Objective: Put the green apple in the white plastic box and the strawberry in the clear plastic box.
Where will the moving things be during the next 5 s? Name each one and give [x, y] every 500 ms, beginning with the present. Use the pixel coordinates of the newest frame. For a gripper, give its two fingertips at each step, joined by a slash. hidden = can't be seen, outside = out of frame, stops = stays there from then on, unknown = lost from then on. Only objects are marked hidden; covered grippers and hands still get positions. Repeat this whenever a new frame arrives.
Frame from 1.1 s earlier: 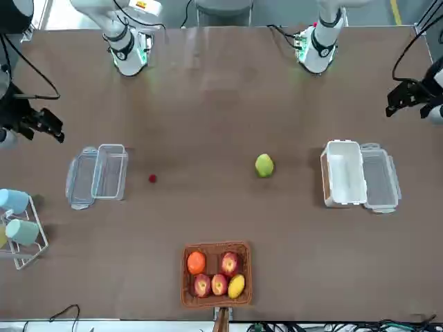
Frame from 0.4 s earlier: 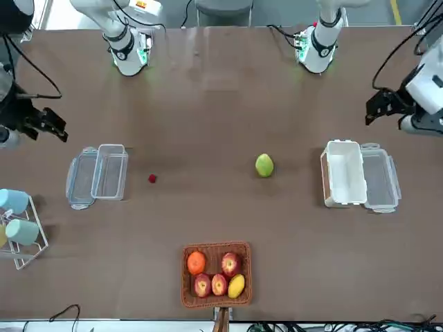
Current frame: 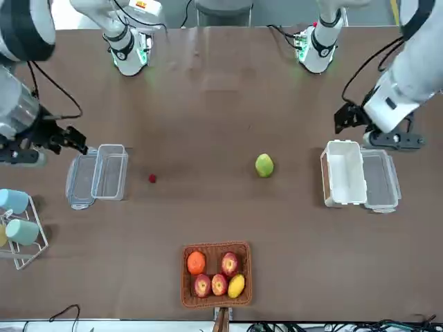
green apple: [264, 165] [264, 165] [264, 165] [264, 165] [264, 165] [264, 165] [264, 165] [281, 165] [314, 165] [354, 167] [351, 177]
red strawberry: [152, 178] [152, 178] hidden hidden [152, 178] [152, 178] [152, 178] [152, 178] [149, 179] [141, 179] [111, 169]
left gripper: [85, 154]/[87, 147] [124, 176]/[125, 168] [144, 185]/[145, 176] [154, 184]/[156, 176] [156, 182]/[160, 174] [157, 182]/[162, 174] [156, 182]/[161, 174] [154, 182]/[159, 175] [150, 181]/[154, 177] [142, 182]/[145, 177] [112, 172]/[115, 166]
right gripper: [337, 133]/[336, 124] [295, 147]/[291, 139] [271, 158]/[266, 149] [263, 169]/[256, 157] [263, 173]/[255, 161] [264, 175]/[254, 164] [264, 175]/[255, 166] [280, 174]/[273, 166] [312, 176]/[306, 167] [351, 181]/[347, 169] [349, 190]/[344, 180]

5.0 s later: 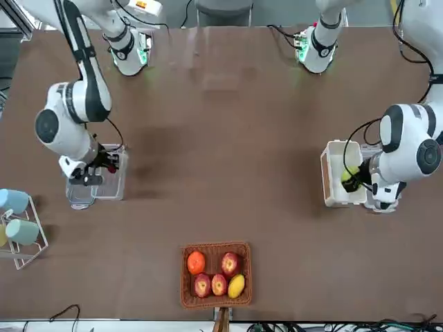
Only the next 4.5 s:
green apple: [351, 177] [343, 179] [336, 172] [336, 175] stops
red strawberry: [111, 169] [103, 173] [105, 176] hidden [113, 169] stops
left gripper: [112, 172]/[115, 166] [104, 176]/[106, 170] [106, 179]/[108, 173] [113, 176]/[113, 167] [112, 178]/[113, 170] [111, 183]/[111, 174] [95, 167]/[96, 159] [80, 150]/[81, 143] [70, 140]/[72, 133] [70, 140]/[71, 133]
right gripper: [349, 190]/[344, 180] [348, 191]/[343, 182] [356, 190]/[351, 182] [368, 169]/[365, 162] [373, 144]/[371, 137] [365, 120]/[364, 112] stops

